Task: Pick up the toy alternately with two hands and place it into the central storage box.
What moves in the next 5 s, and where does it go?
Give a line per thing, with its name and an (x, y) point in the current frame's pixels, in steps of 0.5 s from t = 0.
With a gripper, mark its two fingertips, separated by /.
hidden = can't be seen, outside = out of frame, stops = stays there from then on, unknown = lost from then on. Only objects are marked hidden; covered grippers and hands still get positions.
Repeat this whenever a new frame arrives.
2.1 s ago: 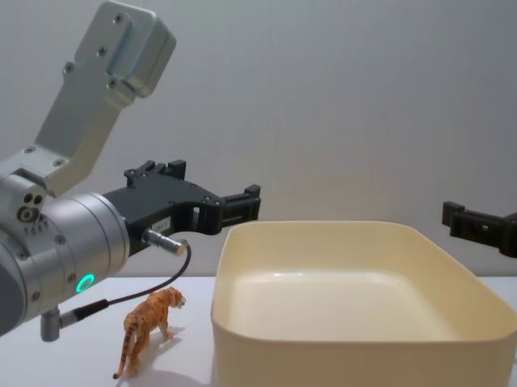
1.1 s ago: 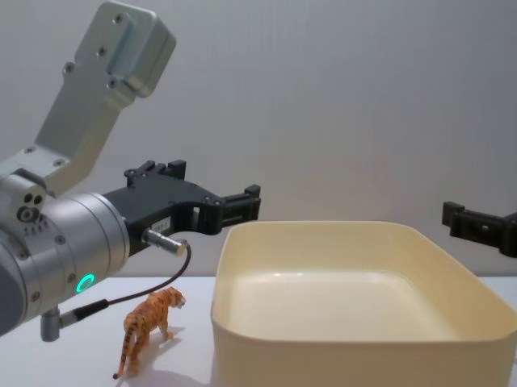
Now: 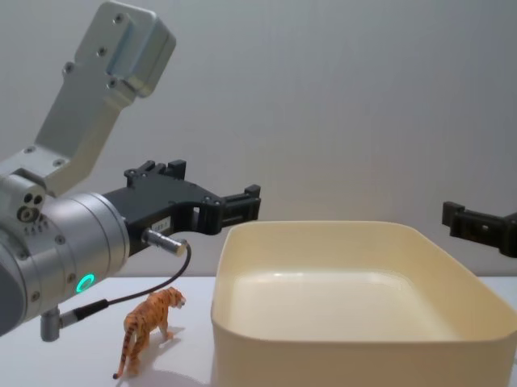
right gripper: (447, 214)/(515, 198) (447, 214)/(515, 198) (447, 214)/(515, 198) (447, 214)/(515, 198) (469, 215)/(515, 200) (498, 218)/(515, 202) outside outside outside outside outside

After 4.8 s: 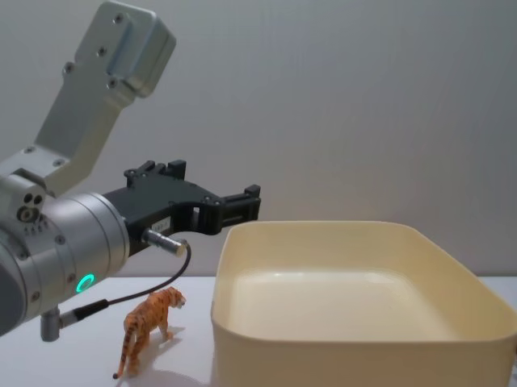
black toy panther: hidden hidden hidden hidden (489, 195) (450, 235) (411, 275) (380, 307) stops
right gripper: outside outside outside outside (474, 200)/(494, 194) (446, 206)/(482, 198) (419, 213)/(470, 202) (419, 216)/(479, 203) outside outside outside

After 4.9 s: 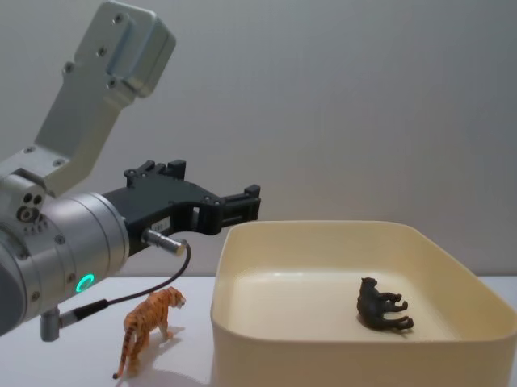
tan toy sheep: hidden hidden hidden hidden (515, 198) (477, 186) (433, 229) (409, 296) stops
left gripper: (179, 172)/(255, 198) (179, 172)/(255, 198) (179, 172)/(255, 198) (179, 172)/(255, 198) (179, 172)/(255, 198) (179, 172)/(255, 198) (179, 172)/(255, 198) (179, 172)/(255, 198) (172, 171)/(249, 197) (138, 166)/(219, 191) (104, 161)/(189, 184)
right gripper: outside outside outside outside outside (435, 194)/(455, 189) (407, 199)/(440, 193) (370, 205)/(421, 195) (384, 198)/(437, 188) (416, 190)/(471, 181) (448, 182)/(505, 175)

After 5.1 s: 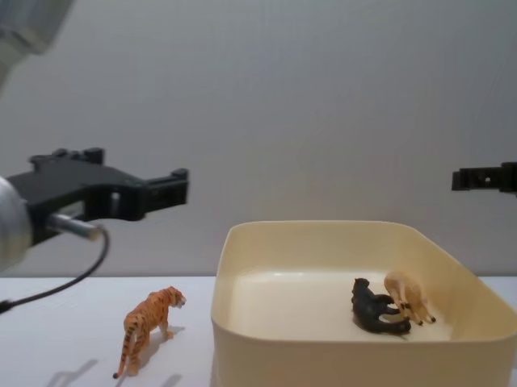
orange toy tiger: (149, 321) (149, 321) (149, 321) (149, 321) (149, 321) (149, 321) (149, 319) (141, 283) (162, 208) (222, 187) (294, 269)
left gripper: (97, 160)/(183, 183) (74, 215)/(161, 235) (90, 276)/(170, 295) (107, 295)/(181, 313) (119, 306)/(184, 321) (133, 313)/(173, 323) (141, 316)/(165, 323) (137, 280)/(156, 286) (158, 206)/(178, 211) (216, 184)/(234, 190) (282, 181)/(309, 188)

